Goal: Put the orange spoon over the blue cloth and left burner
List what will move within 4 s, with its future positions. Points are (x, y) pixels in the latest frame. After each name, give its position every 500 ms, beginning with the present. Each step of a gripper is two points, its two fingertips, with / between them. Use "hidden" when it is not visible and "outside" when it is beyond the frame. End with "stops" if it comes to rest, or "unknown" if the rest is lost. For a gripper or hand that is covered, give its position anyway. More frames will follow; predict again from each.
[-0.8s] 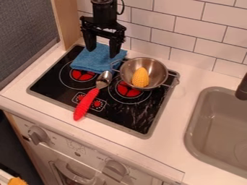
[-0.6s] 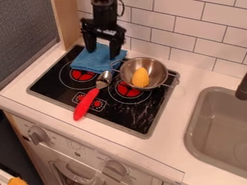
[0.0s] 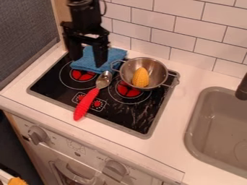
orange-handled metal spoon: (93, 95) (93, 96) (92, 99) (92, 103) (78, 85) (88, 71) (94, 62) stops
black robot gripper: (76, 60)/(100, 67) (74, 92)/(94, 100) (75, 101)/(91, 108) (76, 110)/(88, 116) (63, 94)/(76, 99) (74, 78)/(87, 83) (81, 68)/(94, 72) (79, 65)/(95, 70) (71, 63)/(93, 70)

